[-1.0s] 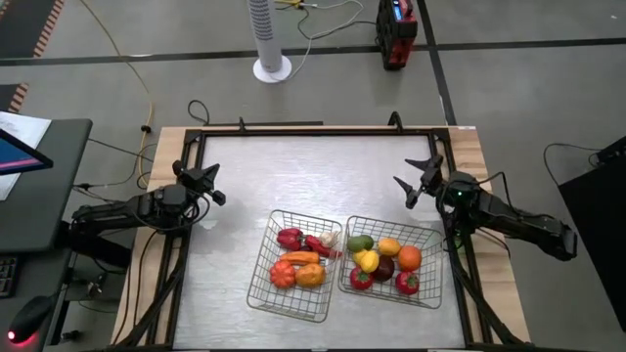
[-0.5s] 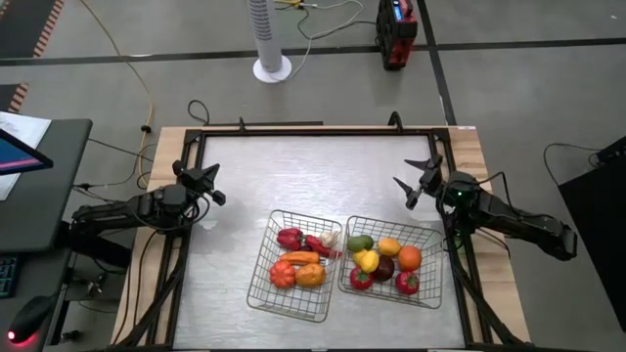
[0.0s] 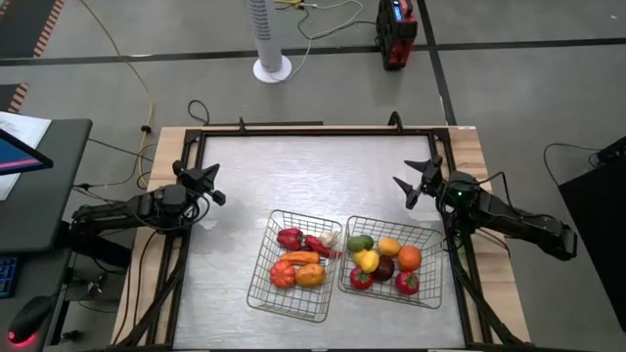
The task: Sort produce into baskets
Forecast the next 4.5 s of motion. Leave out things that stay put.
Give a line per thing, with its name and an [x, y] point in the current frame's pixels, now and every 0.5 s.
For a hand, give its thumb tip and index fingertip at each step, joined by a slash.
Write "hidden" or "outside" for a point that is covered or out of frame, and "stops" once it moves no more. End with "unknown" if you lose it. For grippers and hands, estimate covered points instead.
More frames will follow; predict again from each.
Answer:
human hand: outside outside outside outside outside [11, 309]/[35, 292] [13, 309]/[36, 285] [11, 324]/[38, 302] [10, 329]/[40, 311] [10, 329]/[38, 311]

